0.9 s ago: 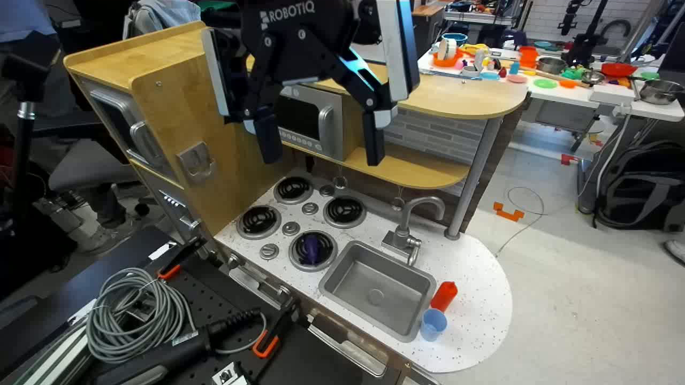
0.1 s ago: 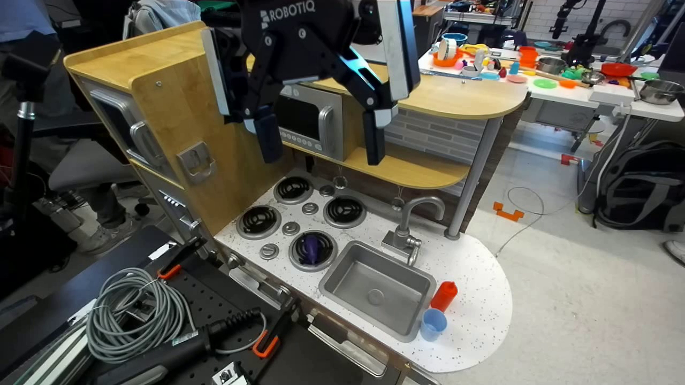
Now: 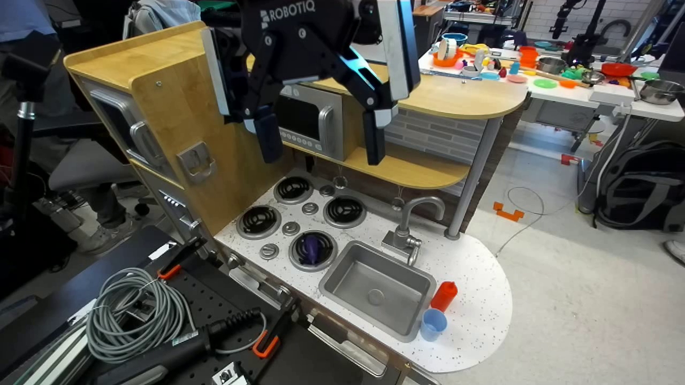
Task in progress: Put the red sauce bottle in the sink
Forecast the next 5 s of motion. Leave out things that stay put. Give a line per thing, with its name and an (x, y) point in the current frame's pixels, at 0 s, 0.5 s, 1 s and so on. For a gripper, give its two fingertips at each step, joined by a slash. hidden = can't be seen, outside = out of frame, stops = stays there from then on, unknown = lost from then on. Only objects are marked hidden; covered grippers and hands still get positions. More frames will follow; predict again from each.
gripper: (372, 162)/(278, 161) (372, 162)/(278, 161) (372, 162)/(278, 161) (371, 163)/(280, 161) (392, 184)/(322, 172) (428, 233)/(372, 215) (454, 281)/(403, 259) (473, 292)/(426, 269) (471, 296)/(430, 273) (470, 298)/(431, 276) (465, 301)/(430, 281)

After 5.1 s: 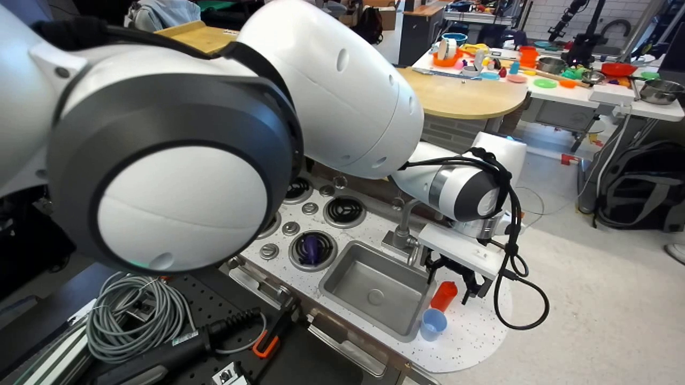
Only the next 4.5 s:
red sauce bottle: (443, 296) (446, 295) (435, 286) (412, 276) (395, 278) (384, 287) (374, 297) stops
gripper: (464, 301)/(431, 282) (457, 295)/(441, 286) (451, 286)/(436, 278) (419, 272)/(405, 264) (399, 276)/(385, 269) (381, 298)/(368, 290) (382, 300)/(369, 293) (375, 298)/(362, 292) (383, 303)/(359, 289) (401, 293)/(368, 276)

